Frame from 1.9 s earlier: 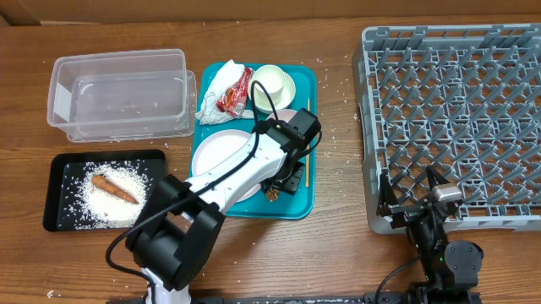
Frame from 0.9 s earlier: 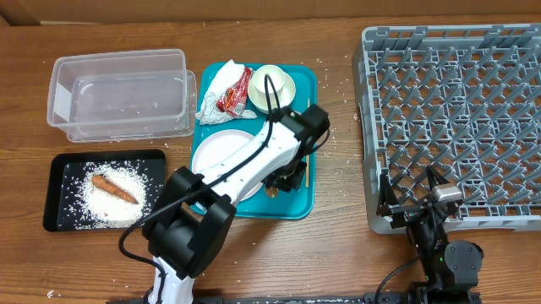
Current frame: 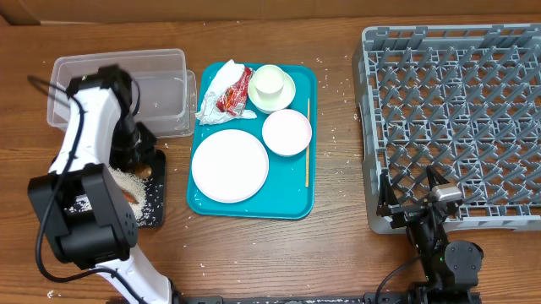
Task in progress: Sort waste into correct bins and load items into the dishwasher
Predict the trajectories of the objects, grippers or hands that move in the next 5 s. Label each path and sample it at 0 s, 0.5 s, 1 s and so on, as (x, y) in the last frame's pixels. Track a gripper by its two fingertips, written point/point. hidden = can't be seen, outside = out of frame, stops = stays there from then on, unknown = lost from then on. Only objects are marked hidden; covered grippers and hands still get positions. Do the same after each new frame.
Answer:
brown food scrap: (139, 171) (146, 189) hidden hidden hidden hidden hidden (148, 195) stops
robot's left gripper: (135, 175)/(147, 167) (134, 189)/(152, 175) (118, 154)/(148, 130) (205, 133)/(248, 123) (253, 147)/(276, 146) (242, 136)/(255, 135) (125, 122)/(170, 105) (80, 135)/(123, 109) stops
robot's right gripper: (383, 175)/(427, 166) (383, 175)/(427, 166) (383, 175)/(427, 166) (382, 175)/(427, 166) (383, 175)/(427, 166) (383, 175)/(427, 166) (383, 175)/(427, 166) (382, 174)/(426, 165) (345, 251)/(369, 199) (376, 249)/(408, 191) (372, 156)/(400, 92)

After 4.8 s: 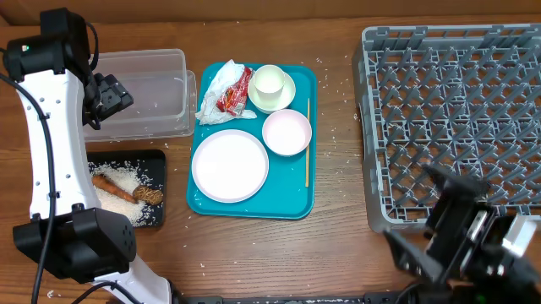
pink bowl: (287, 133) (287, 133) (287, 133) (287, 133) (287, 133) (287, 133) (288, 133) (289, 133) (290, 133) (343, 100) (396, 68)
robot's right gripper: (388, 215)/(427, 153) (351, 114)/(361, 61) (267, 125)/(297, 102) (238, 141)/(267, 116) (256, 121)/(290, 117) (260, 119)/(288, 117) (256, 133)/(279, 130) (258, 137)/(272, 135) (266, 140)/(268, 139) (264, 139)/(264, 139) (329, 76)/(329, 76)

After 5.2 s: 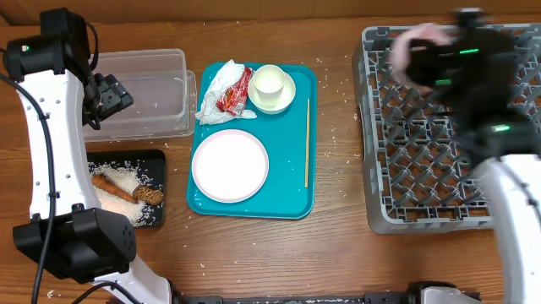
pink bowl: (418, 55) (464, 61) (454, 66) (460, 80) (468, 101) stops
robot's right gripper: (417, 44)/(417, 44) (467, 52)/(467, 52) (465, 55)/(465, 55) (491, 55)/(490, 60) (538, 62)/(533, 76) (463, 34)/(490, 56) (282, 78)/(321, 76) (252, 75)/(290, 65) (243, 93)/(277, 78) (243, 104)/(268, 87) (259, 95)/(265, 91)

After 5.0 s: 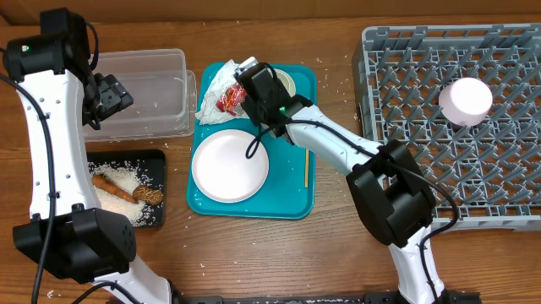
white cup: (269, 82) (289, 51) (446, 57) (461, 90) (433, 113) (429, 117) (433, 120) (436, 124) (440, 127) stops
robot's right gripper: (259, 95)/(265, 91) (276, 54)/(276, 54) (463, 40)/(463, 40) (464, 80)/(464, 80) (445, 108)/(444, 108) (447, 106)/(447, 107) (452, 108)/(452, 108) (470, 124)/(470, 127) (483, 107)/(484, 110) (423, 107)/(424, 109) (440, 115)/(442, 116)

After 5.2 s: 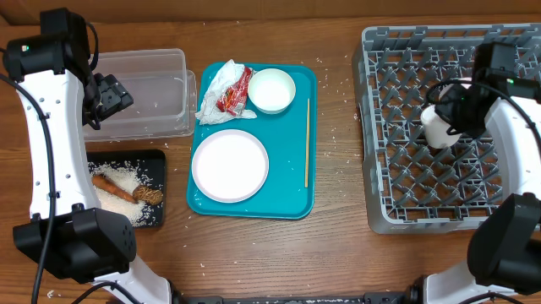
robot's right gripper: (448, 117)/(450, 119) (444, 101)/(445, 102) (429, 109)/(432, 111) (438, 112)/(440, 113) (466, 111)/(469, 113) (441, 97)/(444, 99) (436, 104)/(439, 106) (436, 113)/(439, 115) (452, 123)/(456, 125) (454, 121)/(458, 123) (466, 124)/(469, 126)

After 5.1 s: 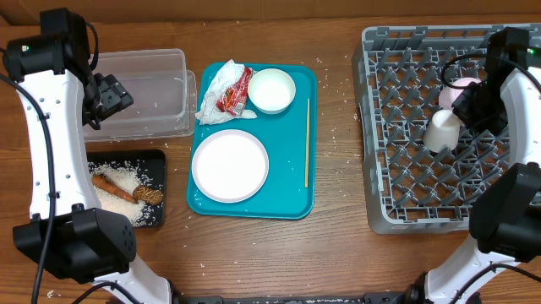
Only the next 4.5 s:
pale green bowl: (271, 91) (271, 91) (271, 91) (271, 91) (271, 91) (271, 91) (271, 91) (271, 91) (276, 91) (297, 88)
robot's right gripper: (468, 125)/(470, 127) (456, 118)/(458, 120) (461, 126)/(463, 127) (449, 93)/(455, 97) (292, 51)/(328, 54) (251, 101)/(283, 90) (248, 110)/(269, 97) (252, 111)/(268, 101) (260, 116)/(270, 110) (276, 103)/(277, 103)

